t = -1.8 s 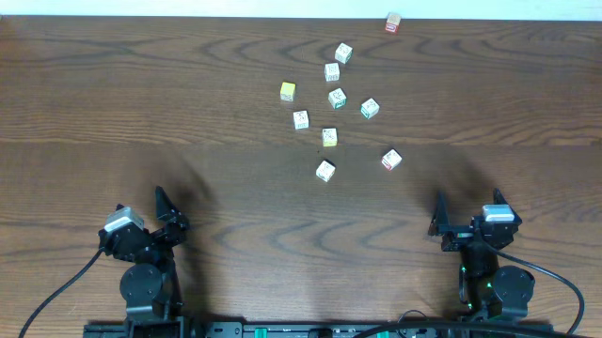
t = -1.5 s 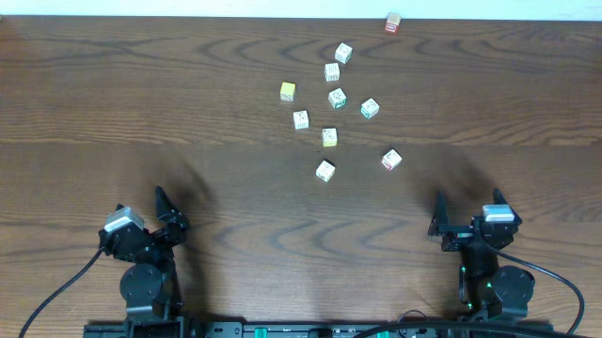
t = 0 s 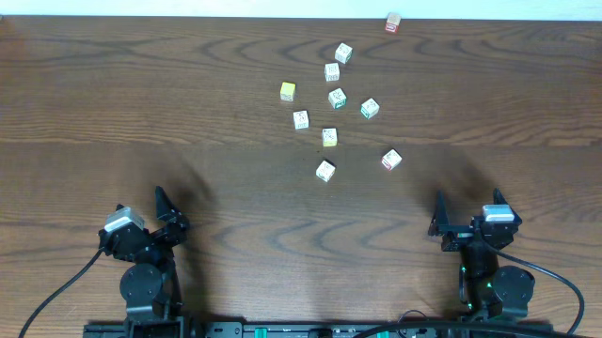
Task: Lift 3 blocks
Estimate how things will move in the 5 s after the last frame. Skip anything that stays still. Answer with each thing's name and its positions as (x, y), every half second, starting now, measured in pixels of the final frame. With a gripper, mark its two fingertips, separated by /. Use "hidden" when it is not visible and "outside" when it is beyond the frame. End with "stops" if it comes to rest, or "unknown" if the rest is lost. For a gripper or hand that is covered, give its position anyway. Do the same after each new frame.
robot's left gripper: (122, 207)/(157, 189) (122, 207)/(157, 189) (122, 207)/(157, 189) (114, 211)/(149, 191) (114, 210)/(148, 191) (124, 206)/(159, 189) (126, 205)/(161, 189) (129, 205)/(161, 188) (151, 179)/(185, 166) (193, 153)/(223, 142) (196, 156)/(226, 145)
robot's right gripper: (439, 192)/(492, 191) (439, 192)/(492, 191) (439, 192)/(492, 191) (439, 191)/(490, 192) (426, 194)/(470, 189) (447, 176)/(503, 168) (433, 139)/(480, 140) (412, 133)/(453, 133) (421, 117)/(464, 119) (390, 141)/(431, 139) (374, 155)/(409, 146)

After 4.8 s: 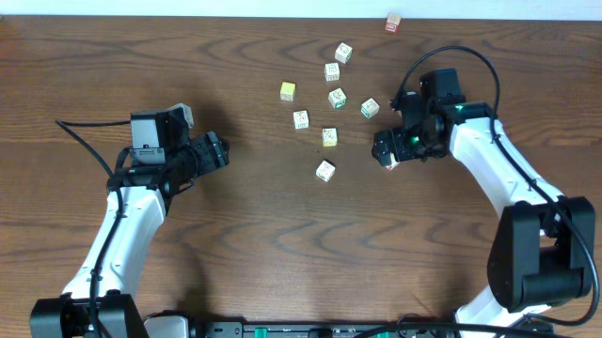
white block with red side: (391, 160) hidden hidden hidden hidden hidden hidden hidden hidden (366, 178) (366, 178)
robot's left gripper: (196, 154)/(225, 143) (191, 163)/(221, 152) (186, 175)/(216, 164) stops
robot's right gripper: (374, 152)/(411, 145) (376, 156)/(408, 145) (379, 159)/(406, 149) (386, 165)/(398, 161) (384, 173)/(392, 172) (358, 180)/(366, 179) (354, 189)/(377, 189) (350, 181)/(381, 181) (329, 146)/(366, 144) (323, 135)/(351, 132) (326, 137)/(342, 135)

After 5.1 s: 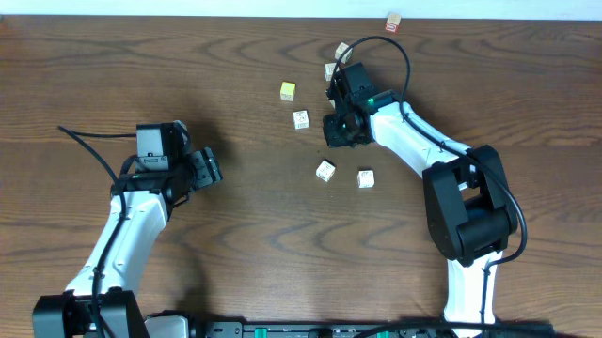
white block with yellow side: hidden hidden hidden (403, 185) hidden hidden hidden (375, 183) stops
robot's left gripper: (184, 173)/(215, 162) (185, 172)/(215, 162) (252, 156)/(277, 160) (278, 164)/(279, 164) (311, 167)/(312, 168) (322, 176)/(324, 176) (322, 176)/(324, 176) (320, 174)/(321, 175) (311, 167)/(312, 167) (300, 145)/(302, 146) (304, 154)/(305, 154)
robot's right gripper: (328, 136)/(339, 135) (337, 140)/(345, 139) (401, 136)/(410, 135) (394, 182)/(402, 182) (382, 182)/(390, 182) (370, 185)/(378, 184) (368, 193)/(387, 192) (385, 197)/(388, 197) (414, 172)/(414, 172) (405, 172)/(405, 172) (394, 184)/(394, 184)

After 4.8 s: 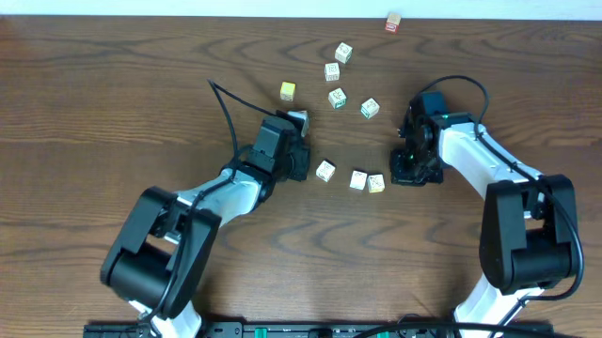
white block with red side: (358, 180) (358, 180) (358, 180) (356, 181) (355, 181) (352, 182) (350, 183) (347, 184) (345, 185) stops
white block with yellow side: (375, 183) (375, 183) (374, 183) (371, 182) (369, 181) (366, 182) (364, 183) (362, 184) stops
robot's left gripper: (302, 148)/(303, 148) (312, 163)/(313, 163) (326, 175)/(328, 176) (326, 175)/(327, 175) (324, 174)/(325, 174) (313, 162)/(314, 162) (312, 149)/(314, 149) (310, 148)/(312, 148) (315, 136)/(316, 136) (323, 136)/(324, 136) (340, 158)/(341, 158)
robot's right gripper: (399, 181)/(399, 181) (386, 186)/(386, 186) (382, 187)/(382, 187) (378, 178)/(378, 178) (375, 175)/(375, 175) (373, 174)/(373, 174) (371, 177)/(371, 177) (366, 180)/(366, 180) (378, 174)/(378, 174) (383, 180)/(383, 180) (384, 180)/(384, 180)

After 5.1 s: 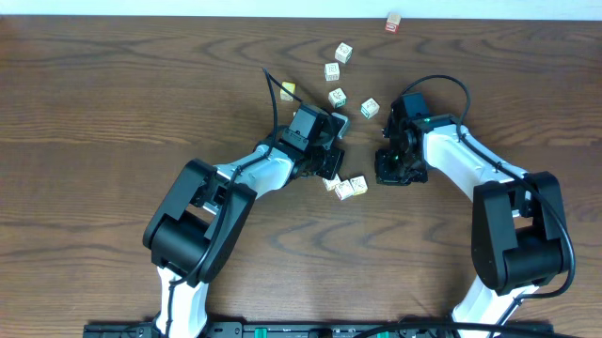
robot's left gripper: (340, 158)/(341, 158) (331, 154)/(332, 155) (323, 155)/(324, 155) (315, 162)/(317, 162) (314, 168)/(315, 169) (328, 178)/(329, 178) (328, 180)/(329, 181) (315, 170)/(316, 171) (257, 147)/(258, 147) (256, 147)/(257, 147) (256, 152)/(257, 152)
robot's right gripper: (384, 180)/(384, 180) (385, 180)/(385, 180) (385, 181)/(385, 181) (385, 181)/(385, 181) (385, 181)/(385, 181) (385, 180)/(385, 180) (385, 181)/(385, 181) (379, 200)/(379, 200) (355, 203)/(355, 203) (350, 191)/(350, 191) (347, 184)/(347, 184)

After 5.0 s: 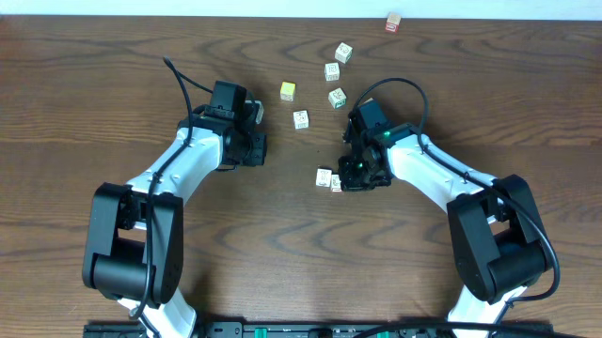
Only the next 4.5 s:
robot's left gripper: (256, 152)/(257, 152) (255, 153)/(257, 153) (255, 153)/(257, 153) (255, 153)/(257, 153) (255, 153)/(257, 153) (255, 153)/(257, 153) (255, 153)/(257, 153) (268, 157)/(269, 157) (289, 155)/(290, 156) (289, 156)/(290, 156)
robot's right gripper: (347, 184)/(347, 184) (354, 206)/(354, 206) (341, 198)/(341, 198) (340, 196)/(340, 196) (338, 193)/(338, 193) (335, 191)/(335, 191) (340, 200)/(340, 200) (375, 192)/(375, 192) (373, 174)/(373, 174) (367, 166)/(367, 166)

